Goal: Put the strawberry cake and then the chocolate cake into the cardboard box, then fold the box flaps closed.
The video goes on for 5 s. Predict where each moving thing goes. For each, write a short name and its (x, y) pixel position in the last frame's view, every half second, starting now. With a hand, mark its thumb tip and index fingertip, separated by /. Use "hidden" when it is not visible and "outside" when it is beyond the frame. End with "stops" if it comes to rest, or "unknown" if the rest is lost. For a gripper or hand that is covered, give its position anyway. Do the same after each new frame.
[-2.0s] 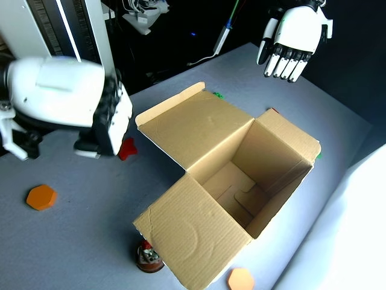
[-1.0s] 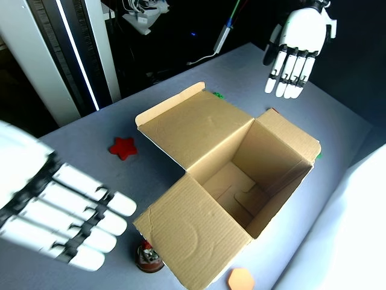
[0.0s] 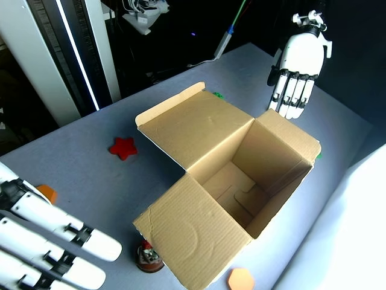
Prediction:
strawberry cake: hidden hidden hidden hidden hidden hidden hidden hidden hidden (303, 94) (309, 86)
left robot hand: (49, 208)/(120, 253) (50, 208)/(120, 252) (51, 208)/(121, 252) (51, 208)/(121, 252) (54, 212)/(119, 261) (55, 215)/(117, 264) (58, 208)/(122, 252) stops
right robot hand: (270, 85)/(271, 112) (272, 94)/(273, 121) (273, 103)/(275, 130) (275, 112)/(277, 139) (275, 119)/(276, 144) (275, 123)/(276, 144) (276, 126)/(276, 142) (278, 122)/(277, 137) (283, 113)/(281, 123) (291, 95)/(289, 105) (299, 84)/(298, 95)

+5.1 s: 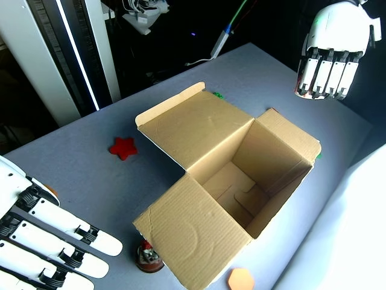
strawberry cake: (311, 85) (289, 99) (268, 117) (253, 147) (239, 168) (220, 192) (236, 188) (226, 185) stops
chocolate cake: (150, 256) (150, 256) (150, 256) (150, 256) (150, 256) (150, 256) (150, 256) (150, 256) (150, 256) (149, 255) (132, 251)
left robot hand: (59, 206)/(121, 249) (57, 209)/(117, 257) (57, 218)/(107, 268) (71, 239)/(90, 289) (103, 227)/(143, 289) (123, 227)/(162, 287) (135, 228)/(176, 278) (139, 227)/(176, 272) (140, 228)/(175, 273) (139, 227)/(167, 265) (130, 234)/(144, 266)
right robot hand: (301, 82)/(300, 94) (277, 95)/(269, 110) (255, 111)/(241, 130) (241, 135)/(228, 155) (234, 137)/(225, 165) (237, 112)/(235, 174) (248, 91)/(255, 145) (256, 75)/(271, 123) (255, 66)/(272, 110) (252, 68)/(270, 110) (247, 72)/(264, 112)

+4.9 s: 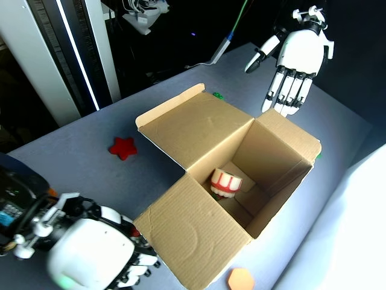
strawberry cake: (226, 184) (226, 184) (226, 184) (226, 184) (226, 184) hidden hidden hidden (241, 186) stops
chocolate cake: (141, 245) (98, 275) hidden hidden hidden hidden hidden hidden (215, 197) stops
left robot hand: (138, 228)/(157, 261) (99, 258)/(92, 285) (141, 223)/(142, 239) (202, 171)/(221, 176) (224, 149)/(252, 152) (225, 148)/(265, 156) (222, 136)/(289, 142) (235, 136)/(289, 155) (141, 196)/(124, 289) (127, 213)/(131, 289) (113, 230)/(139, 289)
right robot hand: (247, 72)/(264, 112) (246, 74)/(264, 113) (247, 82)/(268, 116) (249, 91)/(272, 120) (249, 96)/(273, 121) (251, 97)/(277, 122) (253, 99)/(279, 123) (262, 97)/(296, 126) (268, 89)/(307, 123) (260, 92)/(290, 131) (252, 95)/(273, 140)

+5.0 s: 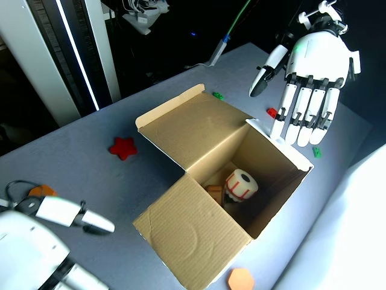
cardboard box: (224, 184) (224, 184) (224, 185) (229, 170) (230, 170) (230, 170) (230, 170) (230, 170) (230, 166) (233, 161) (249, 179)
left robot hand: (113, 230)/(139, 289) (125, 200)/(157, 250) (148, 195)/(180, 273) (176, 153)/(220, 205) (181, 144)/(221, 190) (181, 141)/(223, 182) (167, 149)/(216, 221) (96, 182)/(121, 289) (108, 163)/(136, 261) (109, 160)/(140, 254) (110, 159)/(140, 254)
right robot hand: (252, 95)/(273, 140) (238, 103)/(255, 149) (233, 108)/(247, 153) (236, 104)/(249, 149) (265, 94)/(287, 135) (261, 87)/(278, 125) (238, 80)/(247, 115) (212, 83)/(220, 106) (204, 76)/(214, 100) (212, 63)/(222, 98) (218, 79)/(227, 124)

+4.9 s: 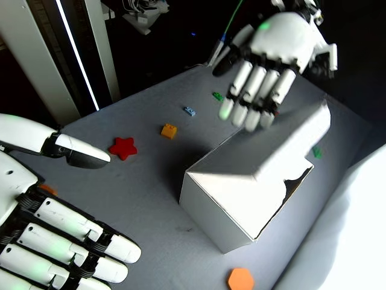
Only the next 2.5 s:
left robot hand: (110, 159)/(140, 254) (112, 156)/(142, 252) (112, 156)/(143, 250) (113, 153)/(142, 241) (111, 161)/(127, 226) (104, 176)/(101, 208)
right robot hand: (215, 74)/(223, 118) (239, 115)/(258, 168) (236, 109)/(254, 160) (236, 78)/(251, 121) (237, 61)/(248, 91) (239, 57)/(247, 71)

